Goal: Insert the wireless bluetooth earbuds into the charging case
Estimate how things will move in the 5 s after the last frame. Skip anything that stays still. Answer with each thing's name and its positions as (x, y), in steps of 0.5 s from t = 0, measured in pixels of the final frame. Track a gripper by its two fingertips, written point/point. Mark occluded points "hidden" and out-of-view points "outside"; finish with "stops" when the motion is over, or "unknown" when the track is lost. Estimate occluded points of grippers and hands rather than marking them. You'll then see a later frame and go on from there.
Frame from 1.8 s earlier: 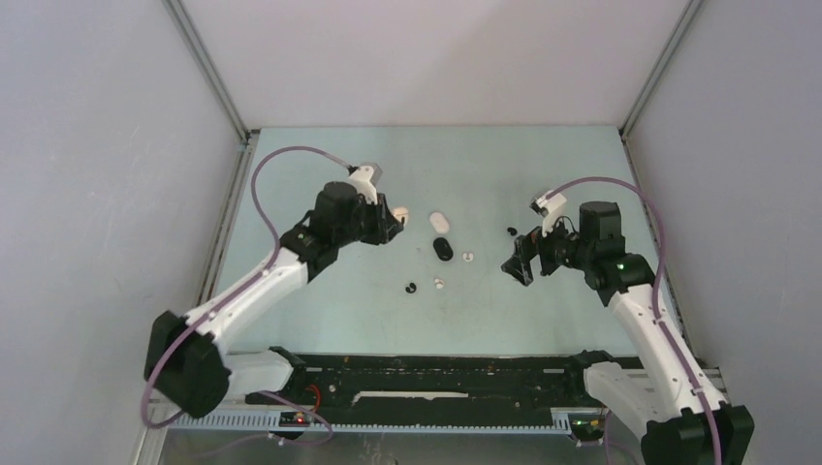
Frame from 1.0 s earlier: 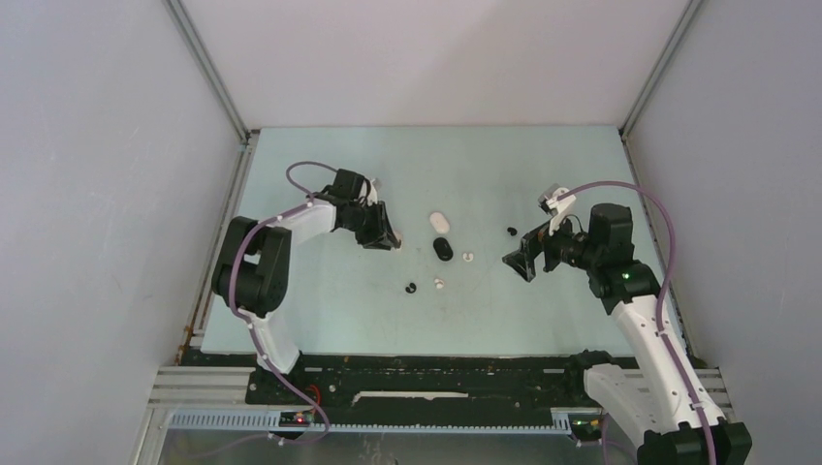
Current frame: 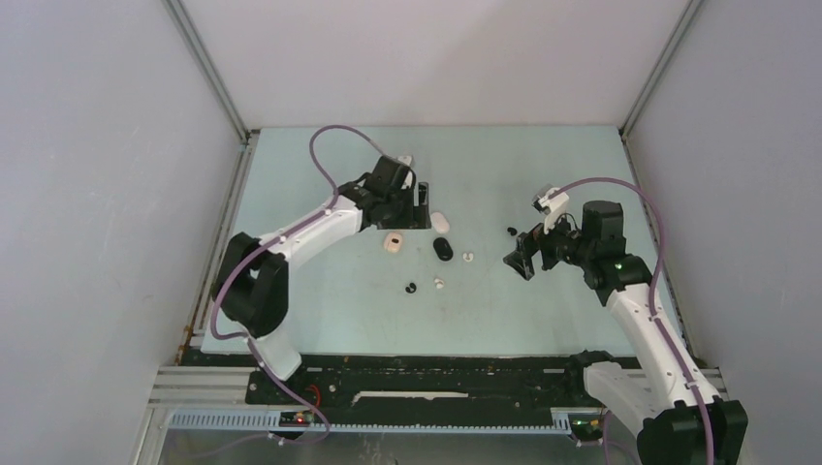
black charging case: (443, 248) (443, 248) (439, 250) (434, 250) (430, 249) hidden hidden (479, 275) stops
robot's left gripper: (400, 225)/(428, 224) (420, 240)/(446, 238) (429, 247)/(450, 246) (428, 251)/(444, 253) (428, 250)/(440, 253) (434, 253)/(445, 261) (439, 274)/(446, 286) (447, 278)/(453, 291) (451, 282)/(457, 295) (446, 275)/(458, 299) (427, 262)/(450, 280)
robot's right gripper: (505, 258)/(530, 235) (509, 255)/(535, 232) (506, 258)/(532, 232) (506, 258)/(532, 232) (507, 257)/(533, 233) (500, 256)/(519, 245) (474, 277)/(482, 269) (463, 286)/(468, 280) (460, 285)/(463, 281) (464, 280)/(465, 279) (483, 268)/(483, 264)

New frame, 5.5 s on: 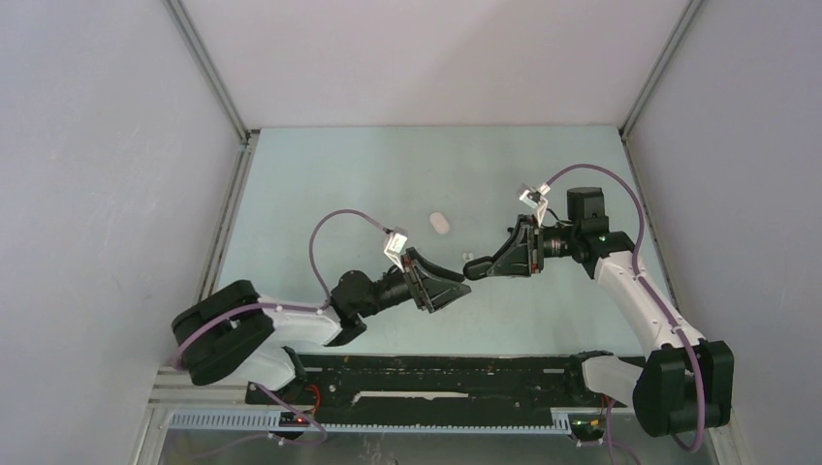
black charging case: (478, 268) (479, 268) (479, 268) (474, 286) (466, 313) stops
robot's left gripper: (464, 276)/(469, 286) (475, 274)/(477, 279) (476, 274)/(477, 277) (468, 290)/(469, 293) (458, 314)/(460, 320) (454, 316)/(456, 322) (456, 319)/(457, 325) (458, 317)/(460, 326) (466, 319)/(469, 331) stops
robot's right gripper: (486, 269)/(486, 266) (487, 270)/(487, 266) (487, 271)/(486, 267) (488, 274)/(488, 260) (480, 300)/(480, 286) (475, 317)/(473, 303) (472, 323)/(470, 312) stops

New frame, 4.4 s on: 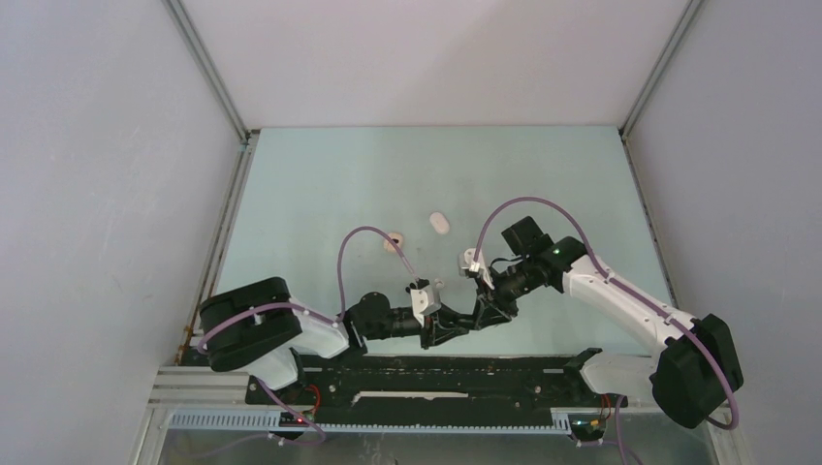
robot's right gripper: (474, 324)/(473, 317) (474, 322)/(473, 314) (475, 319)/(474, 312) (476, 318)/(475, 311) (477, 319)/(476, 310) (478, 305)/(478, 295) (481, 309)/(480, 291) (475, 318)/(474, 305) stops

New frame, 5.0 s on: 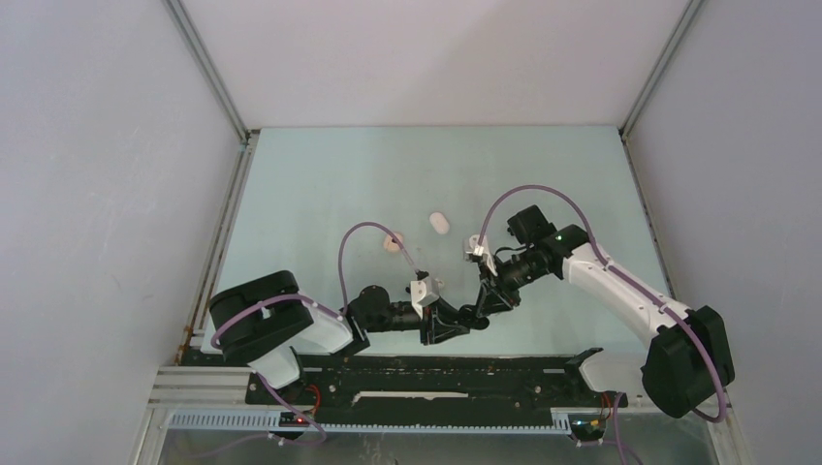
black charging case: (473, 317) (471, 311) (465, 308) (457, 307) (451, 306) (452, 306) (455, 305) (456, 306) stops
small black earbud: (511, 231) hidden hidden hidden (511, 231) (511, 231) (511, 231) (510, 232) (503, 231) (491, 244) hidden
robot's left gripper: (468, 318)/(470, 328) (470, 319)/(470, 324) (452, 306)/(453, 311) (446, 311)/(447, 316) (446, 312)/(447, 317) (447, 312)/(448, 316) (448, 312)/(449, 316) (449, 312)/(451, 317) stops
robot's right gripper: (476, 313)/(476, 309) (478, 312)/(477, 294) (506, 225)/(508, 223) (517, 212)/(519, 211) (516, 222)/(520, 221) (513, 226)/(517, 225) (510, 228)/(515, 227) (509, 229)/(510, 229) (503, 228)/(504, 228) (491, 241)/(491, 240) (461, 308)/(461, 308)

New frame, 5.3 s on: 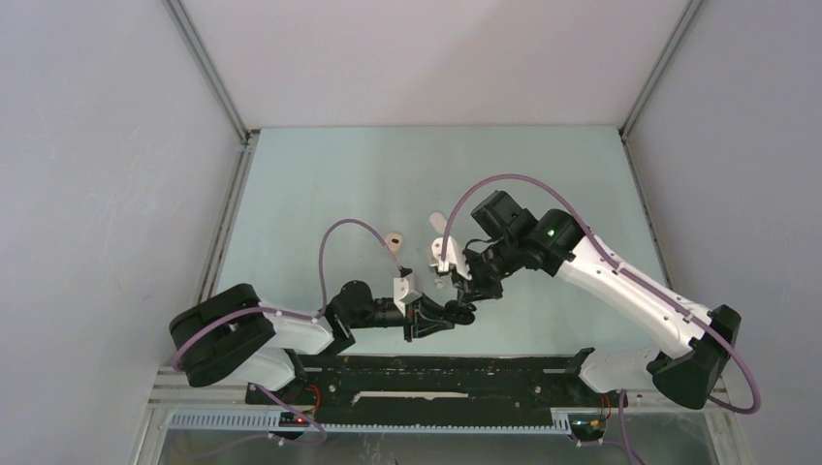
black charging case: (460, 312) (461, 313) (461, 313) (461, 313) (460, 313) (459, 313) (459, 313) (458, 310) (414, 270) (384, 257) (368, 252)
robot's left gripper: (454, 317)/(454, 322) (455, 317)/(455, 322) (455, 319)/(455, 324) (455, 318)/(455, 323) (454, 317)/(454, 322) (453, 318)/(453, 323) (453, 318)/(453, 323) (453, 318)/(453, 323) (417, 281)/(419, 284) (380, 266)/(384, 268) (377, 264)/(381, 266)
robot's right gripper: (458, 302)/(458, 301) (451, 304)/(451, 304) (449, 309)/(449, 308) (449, 309)/(449, 309) (449, 310)/(448, 309) (447, 311)/(447, 310) (449, 314)/(447, 308) (473, 271)/(474, 265) (477, 260)/(478, 259) (436, 300)/(435, 298) (424, 295)/(424, 293)

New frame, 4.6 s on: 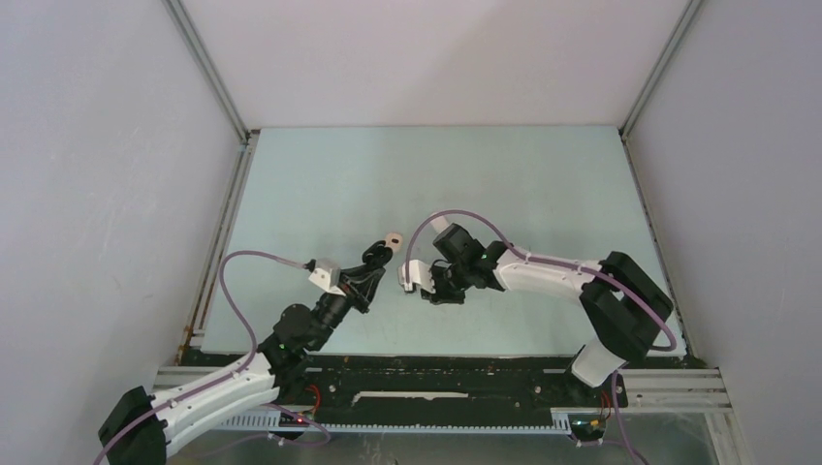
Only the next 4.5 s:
black charging case: (378, 254) (364, 251) (343, 249) (339, 249) (342, 249) (344, 248) (360, 255) (366, 256) stops
round black earbud: (411, 288) (411, 288) (411, 288) (411, 288) hidden hidden hidden (516, 294) (512, 301) (510, 304)
robot's left gripper: (378, 264)/(382, 267) (368, 261)/(373, 263) (341, 257)/(345, 256) (344, 258)/(348, 257) (345, 257)/(349, 257) (348, 257)/(352, 257) (364, 266)/(368, 267) stops
robot's right gripper: (434, 302)/(434, 300) (419, 289)/(420, 284) (410, 294)/(411, 286) (404, 286)/(405, 280) (411, 287)/(412, 283) (451, 252)/(453, 249) (526, 265)/(530, 264) (502, 272)/(510, 271) (518, 264)/(521, 262) (506, 299)/(507, 297)

